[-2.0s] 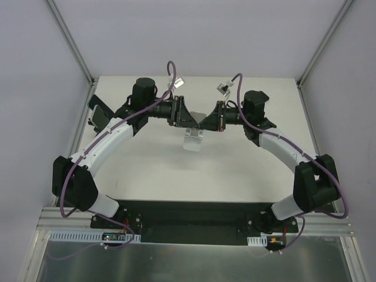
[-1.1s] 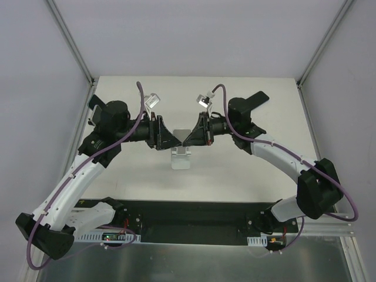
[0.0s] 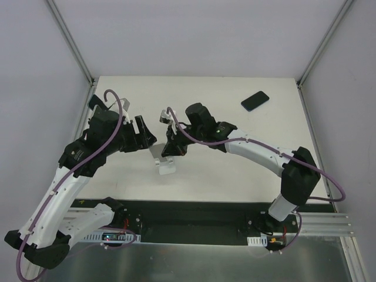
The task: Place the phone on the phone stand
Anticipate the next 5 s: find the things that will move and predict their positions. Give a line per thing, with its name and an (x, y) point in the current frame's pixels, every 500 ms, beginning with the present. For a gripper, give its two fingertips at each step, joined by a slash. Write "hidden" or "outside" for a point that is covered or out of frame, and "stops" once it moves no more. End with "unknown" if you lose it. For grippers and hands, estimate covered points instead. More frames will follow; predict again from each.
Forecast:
silver phone stand: (163, 159) (166, 172) (166, 172) (166, 172) (166, 172) (152, 172) (130, 171) (114, 166) (97, 161) stops
robot's left gripper: (141, 141)/(156, 139) (143, 157)/(161, 150) (149, 166)/(170, 157) (152, 165)/(172, 156) (154, 165)/(173, 160) (151, 164)/(165, 160) (111, 170)/(121, 158) (80, 172)/(86, 159) (78, 164)/(84, 152) (82, 163)/(87, 151) (81, 168)/(87, 149)
robot's right gripper: (162, 154)/(162, 154) (164, 172)/(167, 161) (182, 169)/(191, 155) (191, 175)/(200, 162) (192, 175)/(201, 162) (193, 173)/(203, 160) (193, 174)/(203, 162) (193, 175)/(203, 162) (193, 176)/(203, 163) (194, 177)/(204, 164) (191, 170)/(202, 159)

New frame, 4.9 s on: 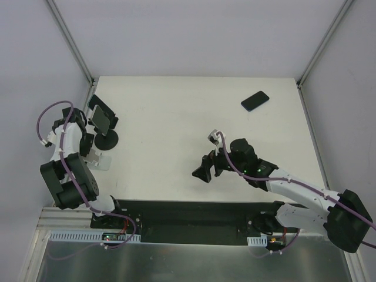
black smartphone: (255, 101) (255, 101) (255, 101) (255, 101) (255, 101) (255, 101) (256, 102) (256, 102) (250, 110) (238, 130) (227, 147)
robot's left gripper: (82, 168)/(88, 150) (84, 161)/(93, 140) (93, 161)/(104, 141) (110, 145)/(125, 131) (116, 139)/(130, 129) (118, 139)/(131, 129) (119, 139)/(132, 129) (120, 138)/(133, 129) (121, 138)/(134, 129) (123, 137)/(136, 130) (125, 137)/(137, 130)
robot's right gripper: (192, 173)/(203, 161) (187, 153)/(203, 151) (215, 112)/(230, 123) (252, 100)/(263, 113) (250, 93)/(262, 104) (249, 99)/(262, 109) (247, 104)/(262, 112) (247, 105)/(259, 111) (245, 109)/(256, 115) (229, 138)/(242, 142) (220, 149)/(238, 152)

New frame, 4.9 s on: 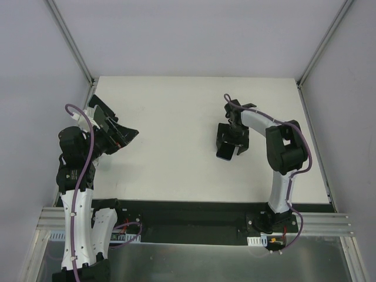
black smartphone: (227, 147) (227, 147) (226, 148) (225, 149) (221, 150) (218, 150) (210, 147) (187, 145) (162, 143) (111, 149) (93, 146)
robot's left gripper: (125, 137)/(137, 130) (125, 137)/(137, 131) (125, 138)/(138, 131) (135, 140)/(147, 134) (164, 139)/(179, 136) (185, 134)/(196, 130) (196, 138)/(206, 133) (204, 142)/(204, 142) (172, 138)/(172, 138) (113, 145)/(114, 145) (92, 142)/(93, 141)
robot's right gripper: (220, 150)/(238, 153) (218, 141)/(236, 145) (221, 143)/(233, 148) (222, 143)/(234, 148) (221, 145)/(234, 148) (213, 147)/(225, 146) (204, 146)/(214, 140) (198, 151)/(208, 143) (196, 150)/(207, 139) (193, 169)/(200, 157) (192, 190)/(195, 173)

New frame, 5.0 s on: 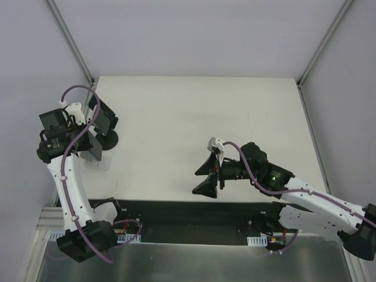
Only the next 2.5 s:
robot's left gripper: (92, 141)/(93, 141) (92, 145)/(92, 145) (91, 146)/(92, 146) (88, 147)/(89, 146) (70, 149)/(90, 146) (64, 153)/(87, 145)

